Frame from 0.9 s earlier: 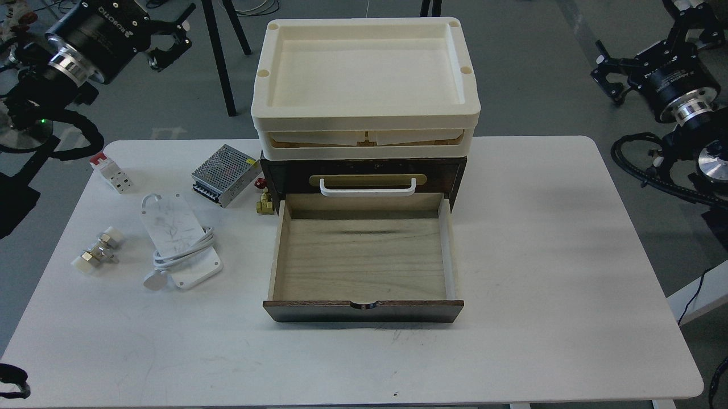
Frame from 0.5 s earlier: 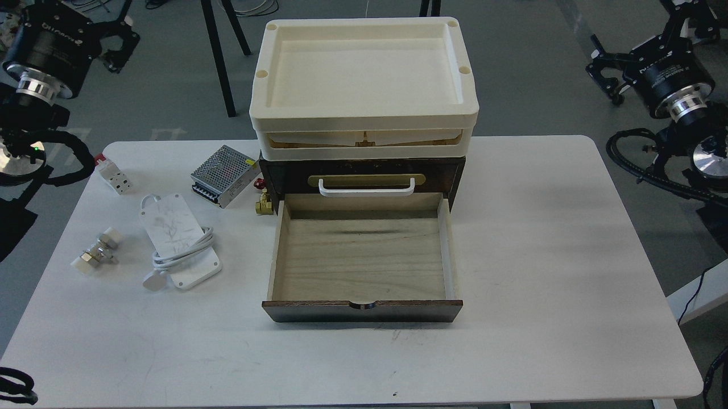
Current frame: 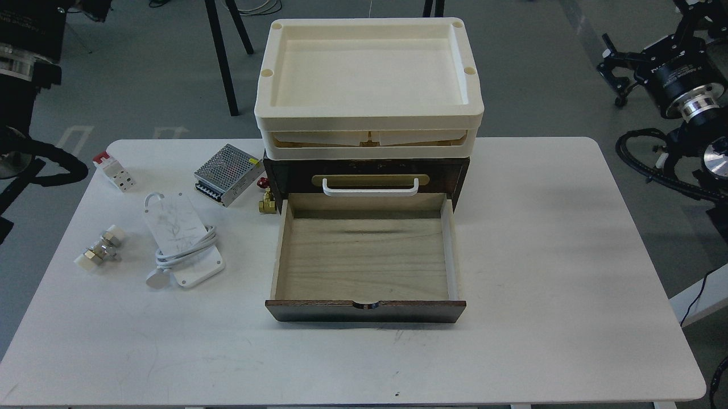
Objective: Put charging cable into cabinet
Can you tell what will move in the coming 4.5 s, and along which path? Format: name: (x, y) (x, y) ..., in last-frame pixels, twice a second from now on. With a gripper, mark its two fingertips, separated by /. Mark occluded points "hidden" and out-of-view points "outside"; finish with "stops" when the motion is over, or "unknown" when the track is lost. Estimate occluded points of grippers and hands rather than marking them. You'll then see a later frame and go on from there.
white power strip with coiled cable: (181, 241) (181, 241) (181, 241) (181, 241) (189, 241) (165, 214) (296, 227) (353, 243) (349, 258) (349, 258)
robot's left gripper: outside (227, 165)/(201, 163) (208, 249)/(178, 223) (201, 255)/(182, 239) (193, 246)/(193, 246) (159, 207)/(159, 207) (292, 219)/(292, 219) (344, 236)/(342, 235) (348, 241)/(324, 224) (223, 135)/(205, 152)
robot's right gripper: outside/(611, 34) (700, 15)/(638, 49) (705, 18)/(644, 51) (708, 24)/(647, 57) (709, 31)/(648, 63) (722, 30)/(660, 62) outside/(677, 74) outside/(679, 84) outside/(680, 82) outside/(678, 72)

